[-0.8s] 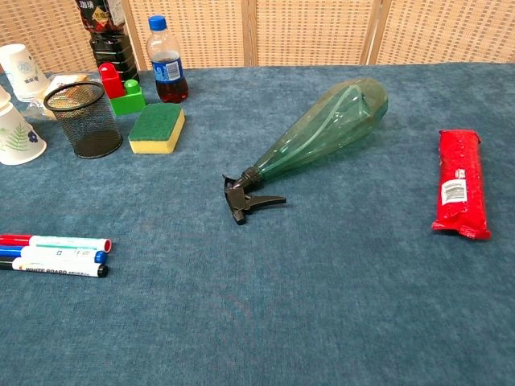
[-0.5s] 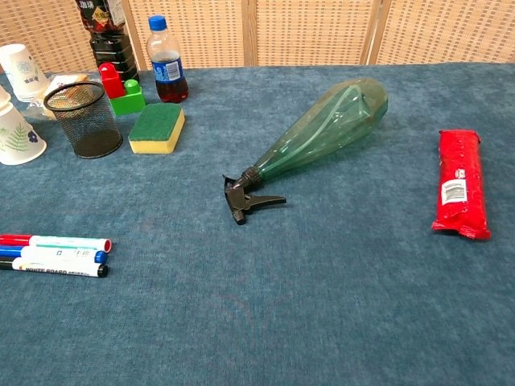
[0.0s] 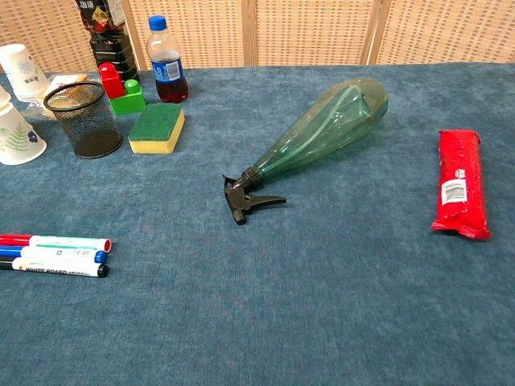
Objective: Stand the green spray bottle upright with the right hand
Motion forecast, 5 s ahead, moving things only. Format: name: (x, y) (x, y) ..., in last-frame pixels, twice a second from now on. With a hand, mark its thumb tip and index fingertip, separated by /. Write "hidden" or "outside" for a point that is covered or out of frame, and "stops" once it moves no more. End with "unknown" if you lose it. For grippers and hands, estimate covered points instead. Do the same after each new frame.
green spray bottle: (315, 138) (315, 138) (315, 138) (315, 138) (315, 138) (315, 138) (330, 147) (325, 150) (323, 100) (324, 63) (336, 62)
five-fingered robot hand: outside outside (389, 115)/(336, 36) (342, 147)/(280, 93) (320, 166)/(261, 126) (319, 172)/(267, 142) (320, 177)/(290, 154) (305, 175)/(282, 150) (296, 84)/(298, 67) (302, 13)/(315, 6) (344, 0)/(333, 5)

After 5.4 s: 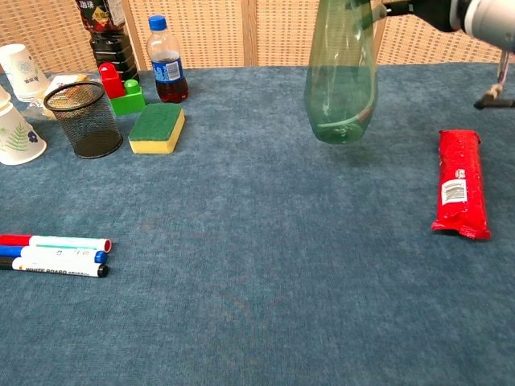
green spray bottle: (343, 54) (360, 69) (370, 76) (375, 81) (374, 81) (380, 80) (398, 84) (395, 84) stops
five-fingered robot hand: (354, 0)/(348, 5) (358, 19)/(369, 2) (368, 35)/(380, 11) (374, 47)/(383, 14) (373, 55)/(377, 23) (373, 62)/(373, 24) (375, 62)/(370, 24) (378, 61)/(372, 21) (392, 55)/(386, 14) (418, 35)/(418, 2) (488, 41)/(499, 16)

